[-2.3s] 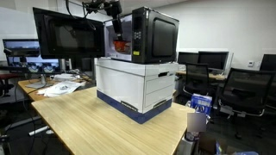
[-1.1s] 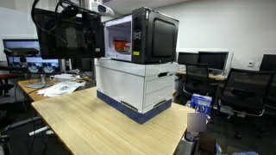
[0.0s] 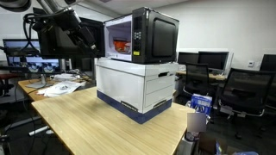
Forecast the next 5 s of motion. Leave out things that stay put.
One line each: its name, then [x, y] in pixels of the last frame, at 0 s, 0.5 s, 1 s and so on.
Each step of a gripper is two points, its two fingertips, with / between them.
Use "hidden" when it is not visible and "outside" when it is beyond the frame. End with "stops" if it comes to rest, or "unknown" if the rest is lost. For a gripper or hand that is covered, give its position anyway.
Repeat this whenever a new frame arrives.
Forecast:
orange food container: [122, 46] [122, 46] [122, 46] [122, 46] [122, 46] [122, 46] [122, 46] [124, 46] [126, 46] [128, 47] [130, 47]
gripper: [96, 54]/[87, 53] [97, 49]/[87, 47] [95, 42]/[86, 41] [102, 32]/[94, 30] [109, 38]/[101, 36] [112, 43]/[104, 41] [114, 47]/[109, 46] [115, 48]/[114, 47] [118, 47]/[118, 47] [122, 47]/[122, 47] [125, 47]/[124, 47]

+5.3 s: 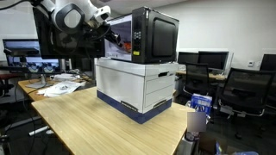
gripper: [121, 47]/[121, 47] [109, 56]/[104, 55] [95, 60]/[87, 60] [86, 39]/[79, 42] [79, 6]/[71, 13] outside outside outside outside [44, 3]/[44, 3] [39, 6]/[39, 6]

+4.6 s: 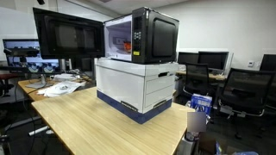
black microwave door: [70, 36] [70, 36] [70, 36] [71, 37] [75, 36] [79, 36] [99, 35] [101, 35] [96, 35] [91, 34] [90, 34]
gripper: [43, 4]/[43, 4] [40, 7]/[39, 7] [48, 10]/[48, 10] [55, 12]/[54, 12] [57, 11]/[57, 11] [73, 8]/[73, 8] [99, 6]/[99, 6] [104, 1]/[104, 1] [95, 0]/[95, 0] outside [74, 7]/[74, 7]

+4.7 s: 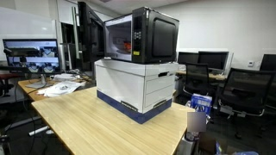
black microwave door: [90, 34] [91, 34] [104, 36] [113, 37] [116, 37] stops
gripper: [74, 0]/[73, 0] [80, 15]/[80, 15] [102, 19]/[102, 19] [114, 27]/[114, 27] [118, 28]/[118, 28] [120, 28]/[120, 28] [121, 29]/[120, 29] [110, 35]/[110, 35] [107, 51]/[102, 51] [108, 67]/[99, 65] [83, 77]/[72, 74]

